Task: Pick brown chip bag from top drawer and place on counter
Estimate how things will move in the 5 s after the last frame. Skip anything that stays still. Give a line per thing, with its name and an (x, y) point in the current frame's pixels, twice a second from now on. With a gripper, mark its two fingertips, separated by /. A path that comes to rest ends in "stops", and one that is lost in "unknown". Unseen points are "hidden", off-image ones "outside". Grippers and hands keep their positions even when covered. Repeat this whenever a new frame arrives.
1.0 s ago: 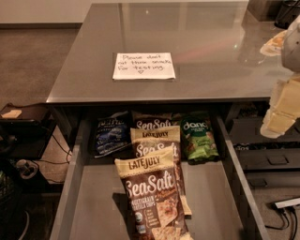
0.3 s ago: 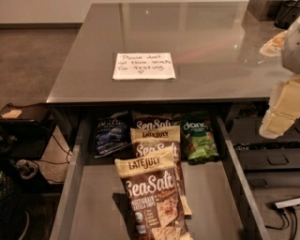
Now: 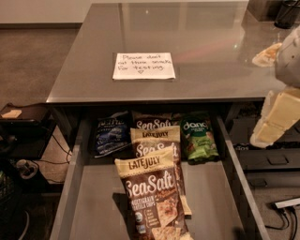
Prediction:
robot gripper: (254, 61)/(256, 143) (228, 85)/(229, 163) (203, 105)/(205, 177) (179, 123)/(181, 190) (170, 128)/(172, 194) (167, 128)/(171, 192) (161, 127)/(166, 189) (160, 131)/(165, 190) (159, 136)/(163, 192) (156, 147)/(158, 180) (154, 157)/(154, 171)

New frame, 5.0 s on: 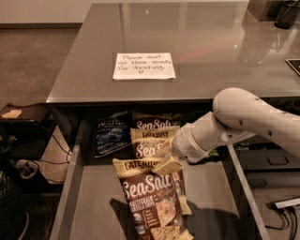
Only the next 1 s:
brown Late July Sea Salt chip bag: (153, 199) (154, 189) (157, 172)
robot gripper: (154, 157)/(154, 171) (159, 150)/(159, 162) (167, 141)/(169, 151)

